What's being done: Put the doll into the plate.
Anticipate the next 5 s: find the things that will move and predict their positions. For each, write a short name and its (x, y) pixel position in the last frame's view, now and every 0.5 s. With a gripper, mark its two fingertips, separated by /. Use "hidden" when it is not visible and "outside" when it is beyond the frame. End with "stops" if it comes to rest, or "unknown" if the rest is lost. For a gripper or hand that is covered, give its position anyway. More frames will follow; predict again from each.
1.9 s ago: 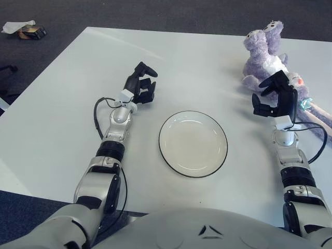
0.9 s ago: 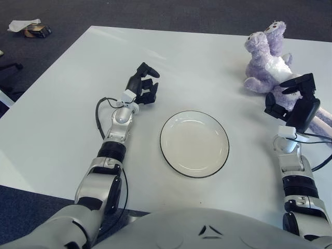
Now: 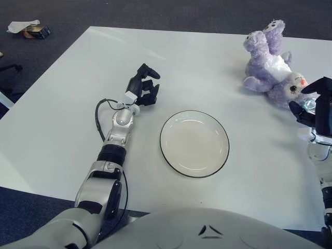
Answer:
right gripper: (290, 102)/(301, 92) (289, 104)/(306, 89) (289, 107)/(309, 82) (286, 108)/(311, 76) (283, 107)/(310, 72) (278, 105)/(306, 68) (269, 101)/(297, 63) (264, 94)/(292, 60) (263, 92)/(291, 59) (262, 92)/(289, 60) (264, 93)/(287, 63)

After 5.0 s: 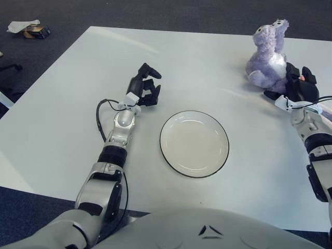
purple plush rabbit doll: (281, 71) (282, 72) (285, 73) (284, 74) (281, 74) (270, 75) (264, 73) (262, 64) (266, 54) (269, 45) (269, 44)
right gripper: (264, 93)/(287, 63) (266, 94)/(287, 68) (273, 93)/(292, 72) (273, 93)/(290, 72) (272, 92)/(286, 72) (267, 92)/(274, 70) (264, 91)/(268, 67) (266, 84)/(271, 59) (267, 77)/(276, 49) (268, 70)/(279, 41) (268, 68)/(279, 39)

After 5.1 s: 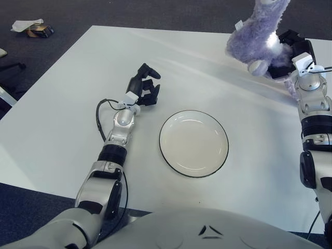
purple plush rabbit doll: (268, 44) (258, 44) (242, 51) (236, 54) (233, 60) (231, 66) (227, 74) (221, 84) (215, 94) (211, 103) (208, 112)
right gripper: (268, 68)/(279, 39) (261, 67)/(267, 34) (251, 76)/(251, 43) (248, 80)/(246, 47) (246, 86)/(245, 53) (245, 91)/(243, 58) (242, 97)/(239, 65) (238, 105)/(231, 75) (234, 113)/(224, 84) (233, 120)/(217, 92) (233, 127)/(210, 98)

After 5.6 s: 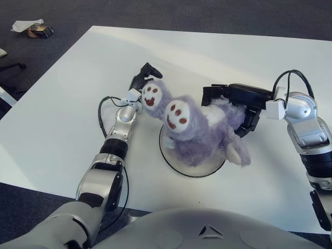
purple plush rabbit doll: (203, 123) (198, 127) (197, 125) (196, 124) (196, 124) (196, 124) (198, 123) (198, 123) (192, 122) (195, 123) (195, 123)
right gripper: (233, 135)/(203, 106) (230, 139)/(199, 108) (229, 137)/(199, 106) (234, 133)/(199, 101) (260, 116)/(203, 87) (284, 98)/(210, 67) (295, 82)/(226, 43) (288, 72)/(242, 34) (275, 67)/(252, 37) (281, 54)/(269, 35) (281, 57)/(275, 43)

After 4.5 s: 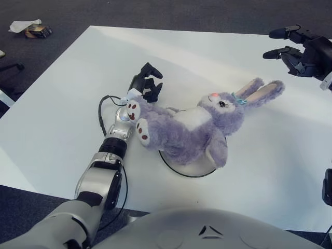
left gripper: (162, 83)/(162, 77) (161, 83)/(161, 77) (160, 81)/(160, 77) (158, 81)/(158, 76) (156, 80)/(157, 75) (155, 79)/(155, 74) (153, 78)/(154, 72) (150, 76)/(151, 71) (146, 76)/(148, 71) stops
right gripper: (281, 54)/(269, 35) (281, 57)/(275, 43) (281, 54)/(279, 51) (288, 64)/(288, 66) (286, 74)/(288, 72) (278, 86)/(283, 77) (269, 95)/(276, 81) (260, 96)/(269, 82) (257, 98)/(266, 86) stops

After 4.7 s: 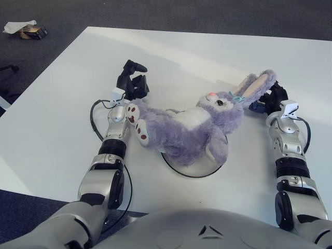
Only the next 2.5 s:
right gripper: (257, 98)/(266, 86) (257, 99)/(267, 87) (261, 96)/(272, 84) (263, 94)/(274, 81) stops

